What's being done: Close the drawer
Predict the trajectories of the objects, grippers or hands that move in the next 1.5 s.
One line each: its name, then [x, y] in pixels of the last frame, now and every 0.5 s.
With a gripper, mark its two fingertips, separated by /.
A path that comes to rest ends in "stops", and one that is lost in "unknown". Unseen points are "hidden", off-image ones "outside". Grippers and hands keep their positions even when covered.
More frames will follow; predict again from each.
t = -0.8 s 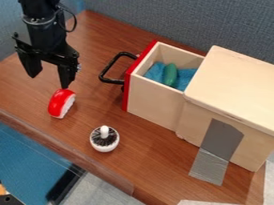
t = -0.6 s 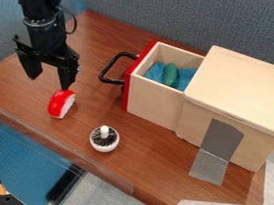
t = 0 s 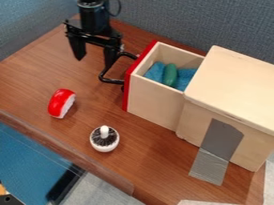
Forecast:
wooden drawer with red front: [159, 86] [163, 88] [182, 95] [201, 103]
black robot gripper: [79, 60]/[108, 68] [94, 64]/[120, 71] [117, 72]/[134, 77] [140, 80]/[148, 83]

